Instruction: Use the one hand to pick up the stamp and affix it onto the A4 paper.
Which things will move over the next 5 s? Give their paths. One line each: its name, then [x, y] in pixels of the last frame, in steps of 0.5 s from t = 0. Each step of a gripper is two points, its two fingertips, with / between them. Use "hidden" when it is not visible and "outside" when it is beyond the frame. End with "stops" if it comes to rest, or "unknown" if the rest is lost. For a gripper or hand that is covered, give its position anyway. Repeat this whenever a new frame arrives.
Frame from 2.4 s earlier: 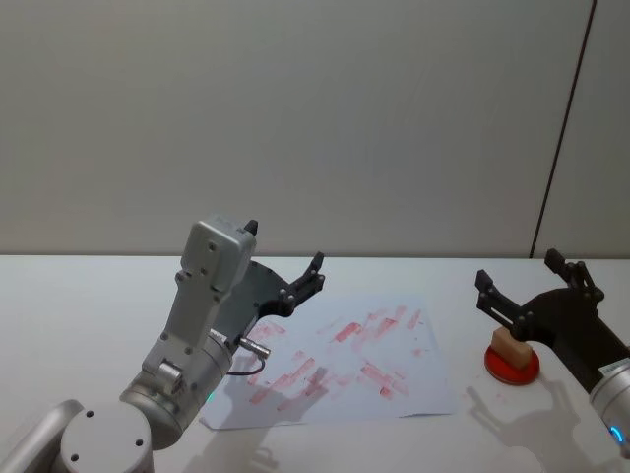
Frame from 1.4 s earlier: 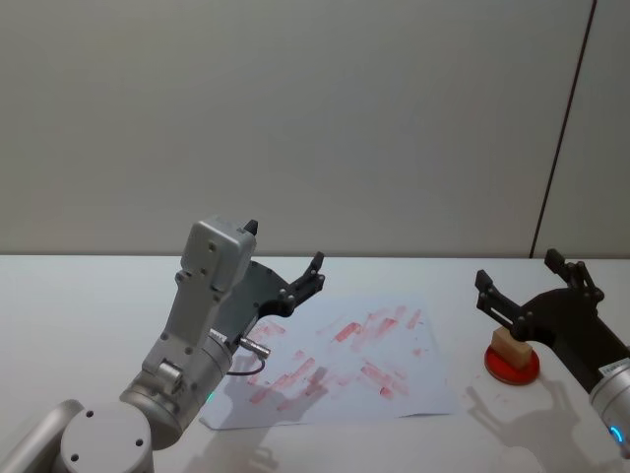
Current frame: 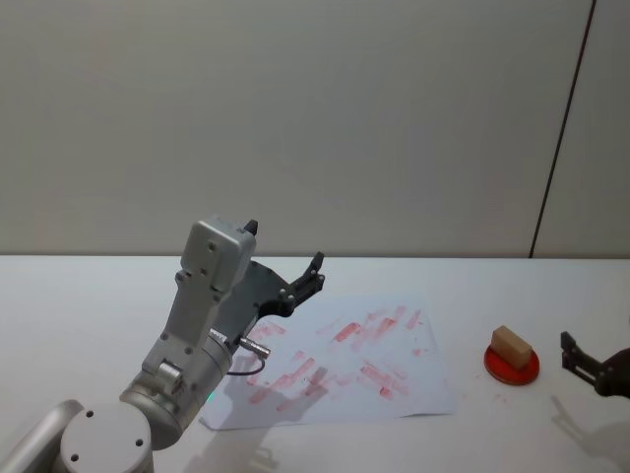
wooden block stamp: [512, 348] [512, 348] [512, 348] [512, 348] [512, 348] [512, 348] [512, 348] [511, 347] [506, 341] [501, 335] [488, 327]
robot's right gripper: [567, 338]/outside [541, 352]/[602, 328] [511, 350]/[566, 326] [479, 355]/[530, 328] [466, 359]/[515, 331] [465, 360]/[514, 332] [474, 360]/[524, 332] [479, 359]/[524, 334] [491, 352]/[513, 340] [497, 350]/[509, 344] [477, 317]/[489, 310]

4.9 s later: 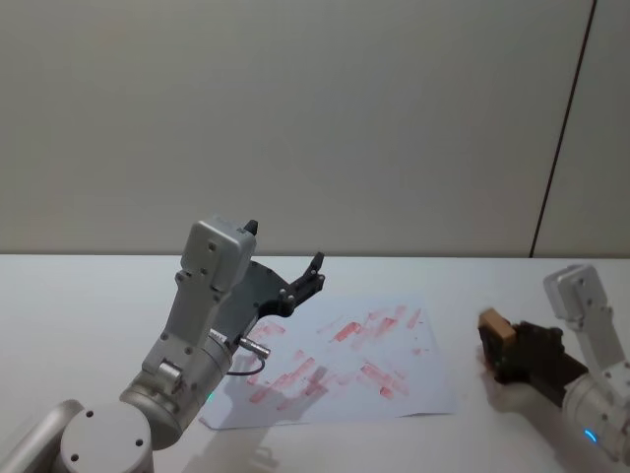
wooden block stamp: [497, 330] [452, 314] [421, 323] [415, 359] [422, 357] [445, 323] [468, 289] [510, 301] [529, 324] [528, 338] [525, 346]
robot's right gripper: [484, 328]/[496, 321] [436, 293]/[447, 286] [408, 327]/[419, 318] [407, 372]/[417, 363] [405, 377]/[415, 369] [399, 327]/[410, 320] [448, 282]/[460, 277] [502, 304]/[515, 299] [520, 326]/[532, 320] [518, 337]/[530, 331] [505, 344]/[539, 327]

